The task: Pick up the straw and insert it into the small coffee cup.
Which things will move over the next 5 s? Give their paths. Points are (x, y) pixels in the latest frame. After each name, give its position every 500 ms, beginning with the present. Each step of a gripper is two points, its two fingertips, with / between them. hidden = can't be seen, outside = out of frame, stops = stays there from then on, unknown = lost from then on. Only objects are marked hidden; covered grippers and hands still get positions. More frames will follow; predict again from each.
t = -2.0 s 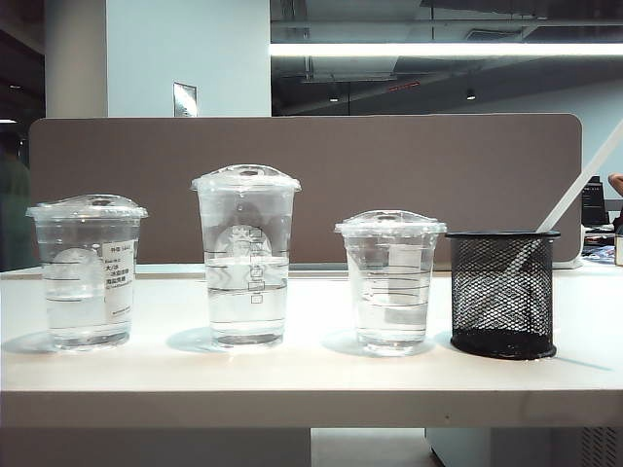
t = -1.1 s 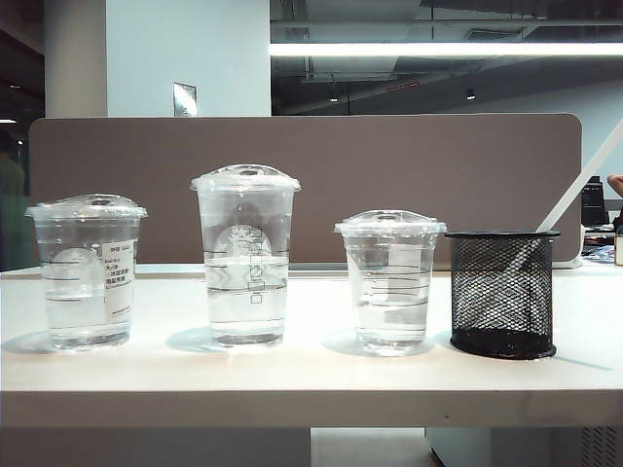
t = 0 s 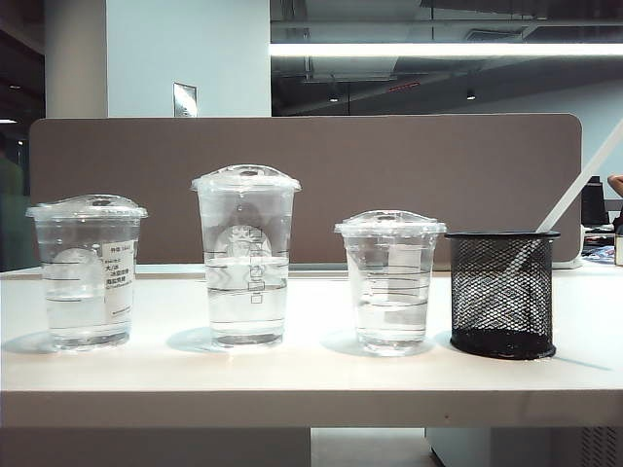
robot's right gripper: outside outside outside outside outside outside outside outside outside (584, 213)/(621, 227) (574, 175)/(614, 192)

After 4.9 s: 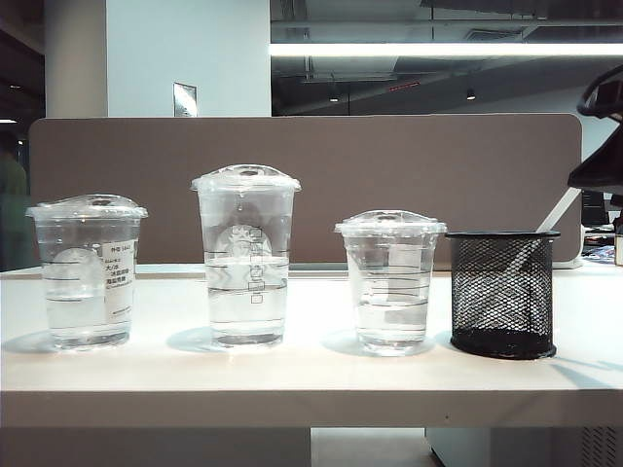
white straw: (545, 225) (545, 225) (545, 225) (541, 225) (529, 210) (501, 162) (467, 84) (433, 77) (420, 96) (431, 87) (422, 95)
black mesh pen holder: (502, 295) (502, 295) (502, 295) (499, 295) (492, 293) (478, 290) (473, 288) stops
robot's right gripper: (574, 178)/(615, 195) (573, 158)/(613, 177) (576, 144)/(601, 157) (586, 149)/(591, 151) (579, 135)/(586, 138) (537, 74)/(543, 76) outside outside outside outside outside

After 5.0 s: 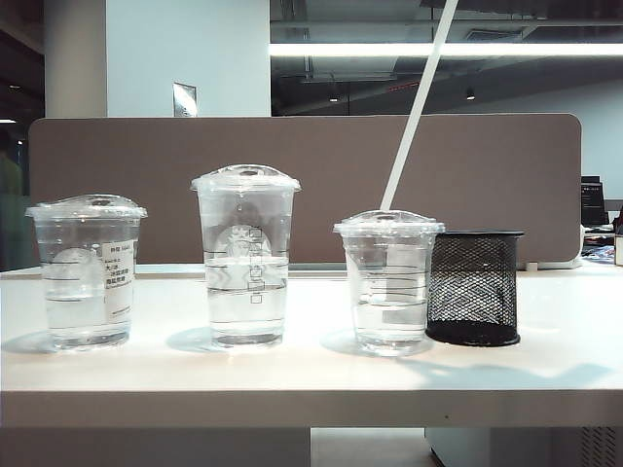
white straw: (422, 94) (395, 184) (385, 221) stops
robot's left gripper: outside outside outside outside (6, 209)/(6, 209) outside outside outside outside stops
robot's right gripper: outside (387, 18)/(426, 40) outside outside (615, 140)/(615, 140) (614, 202)/(614, 202) (614, 202)/(614, 202) (614, 202)/(614, 202) (614, 202)/(614, 202) (615, 202)/(615, 202) outside

